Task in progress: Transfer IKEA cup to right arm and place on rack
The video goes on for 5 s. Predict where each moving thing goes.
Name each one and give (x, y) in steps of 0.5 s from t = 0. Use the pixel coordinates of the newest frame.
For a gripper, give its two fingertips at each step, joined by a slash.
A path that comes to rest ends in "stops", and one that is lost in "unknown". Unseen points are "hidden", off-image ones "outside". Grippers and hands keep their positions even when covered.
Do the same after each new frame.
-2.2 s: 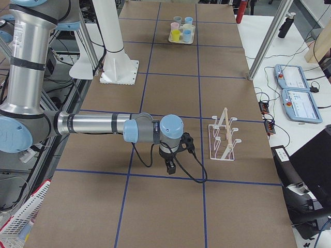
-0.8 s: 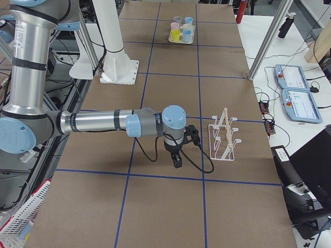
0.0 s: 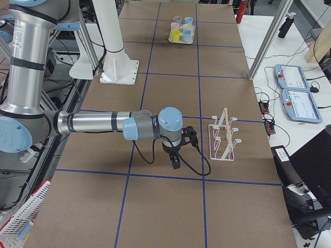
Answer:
grey cup: (177, 21) (177, 21) (177, 21) (177, 21) (178, 21) (178, 21) (179, 21) (181, 16) (183, 9) (185, 10) (187, 18)
robot's left gripper: outside/(178, 1) (181, 5)/(180, 8) (179, 10)/(179, 14) (178, 13)/(177, 17) (178, 15)/(177, 18) (178, 18)/(178, 19) (178, 18)/(178, 18) (179, 10)/(179, 10) (180, 2)/(180, 2) (184, 6)/(184, 6) (186, 15)/(186, 15)
robot's right gripper: (169, 149)/(175, 166) (169, 147)/(174, 164) (169, 147)/(174, 164) (168, 147)/(173, 164) (168, 147)/(173, 164) (168, 147)/(173, 164) (168, 147)/(173, 164) (168, 142)/(174, 158) (174, 128)/(181, 143) (188, 106)/(195, 120) (194, 88)/(198, 101)

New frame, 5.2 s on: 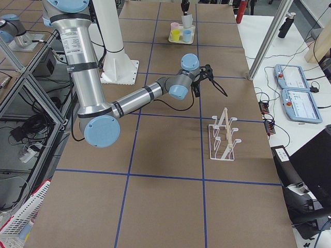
grey cup: (187, 21) (182, 26) (177, 32) (177, 31) (178, 26) (179, 18) (177, 15) (176, 12) stops
robot's left gripper: (185, 18)/(185, 18) (177, 28)/(177, 28) (175, 29)/(175, 29) (174, 31)/(174, 31) (176, 28)/(176, 28) (175, 20)/(175, 20) (172, 16)/(173, 16) (171, 14)/(171, 13) stops
robot's right gripper: (193, 82)/(197, 95) (190, 65)/(192, 78) (186, 51)/(187, 65) (179, 39)/(180, 53) (176, 27)/(176, 41) (173, 19)/(173, 33) (175, 16)/(174, 30) (174, 13)/(173, 27) (174, 11)/(173, 25) stops

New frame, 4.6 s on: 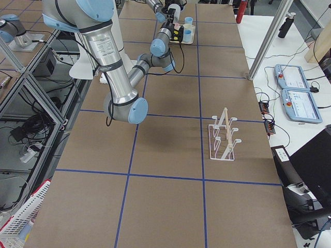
grey cup: (174, 12) (174, 12) (173, 12) (173, 12) (172, 13) (174, 22) (177, 33) (183, 46) (196, 64) (209, 82) (212, 93)
robot's left gripper: (169, 14)/(169, 14) (169, 14)/(169, 14) (168, 14)/(168, 14) (168, 15)/(168, 14) (167, 16)/(168, 15) (163, 18)/(173, 11) (169, 17)/(179, 9) (178, 24)/(185, 16) (187, 26)/(193, 21) (192, 24)/(198, 22) (193, 23)/(199, 23)
robot's right gripper: (174, 10)/(174, 24) (174, 10)/(173, 23) (175, 9)/(174, 23) (175, 10)/(174, 22) (175, 10)/(174, 20) (174, 11)/(174, 21) (176, 17)/(176, 27) (186, 42)/(187, 52) (205, 57)/(207, 68) (214, 76)/(216, 87) (212, 93)/(214, 103)

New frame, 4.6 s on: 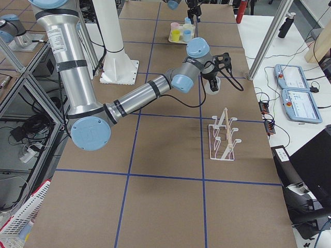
grey cup: (213, 86) (212, 96) (211, 106) (210, 114) (211, 116) (212, 119) (213, 120) stops
robot's left gripper: (193, 24)/(198, 22) (193, 23)/(199, 23) (193, 24)/(198, 23) (193, 24)/(198, 23) (193, 23)/(198, 23) (193, 23)/(198, 22) (193, 23)/(198, 22) (193, 22)/(198, 22) (192, 22)/(198, 22) (184, 20)/(188, 21) (177, 16)/(180, 19)
robot's right gripper: (214, 81)/(217, 91) (212, 95)/(213, 105) (212, 104)/(213, 113) (214, 105)/(215, 115) (217, 108)/(218, 118) (216, 110)/(218, 120) (217, 113)/(219, 122) (216, 113)/(219, 123) (216, 112)/(219, 122) (217, 107)/(220, 118) (214, 105)/(217, 116)

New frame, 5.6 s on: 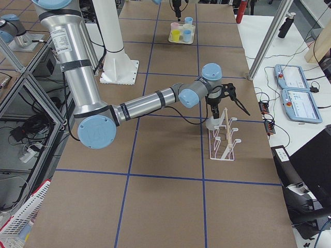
pink cup: (175, 27) (175, 27) (175, 27) (175, 25) (174, 20) (176, 18) (181, 19) (182, 19) (182, 17) (181, 16) (181, 13)
robot's left gripper: (176, 17)/(178, 21) (175, 19)/(177, 23) (174, 23)/(175, 25) (172, 25)/(172, 25) (172, 16)/(172, 16) (176, 14)/(176, 14) (180, 17)/(180, 17) (174, 23)/(174, 22) (174, 23)/(174, 23) (177, 18)/(178, 18) (179, 12)/(179, 11)
robot's right gripper: (212, 106)/(215, 118) (212, 106)/(215, 119) (211, 104)/(213, 117) (210, 101)/(213, 113) (210, 98)/(213, 111) (207, 92)/(209, 105) (200, 72)/(200, 85) (190, 53)/(190, 67) (189, 30)/(187, 45) (182, 19)/(180, 33) (181, 13)/(180, 27)

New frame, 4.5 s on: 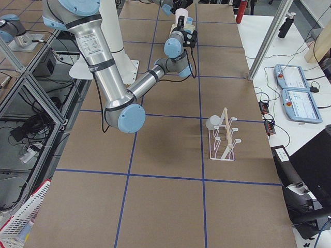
pink cup: (182, 16) (181, 13) (180, 11) (179, 9) (178, 9) (177, 10) (176, 10) (176, 10) (176, 11) (181, 18) (195, 40)
robot's left gripper: (177, 18)/(178, 18) (179, 12)/(179, 12) (177, 10)/(178, 10) (174, 11)/(175, 11) (172, 13)/(173, 13) (171, 13)/(172, 13) (171, 13)/(171, 13) (171, 13)/(171, 13) (168, 14)/(174, 10) (172, 13)/(183, 4) (181, 18)/(188, 10)
robot's right gripper: (183, 20)/(181, 33) (181, 13)/(180, 27) (180, 10)/(179, 23) (179, 9)/(178, 22) (178, 8)/(177, 21) (178, 8)/(176, 21) (178, 8)/(176, 21) (177, 9)/(176, 20) (177, 9)/(175, 20) (180, 11)/(179, 22) (190, 36)/(191, 48)

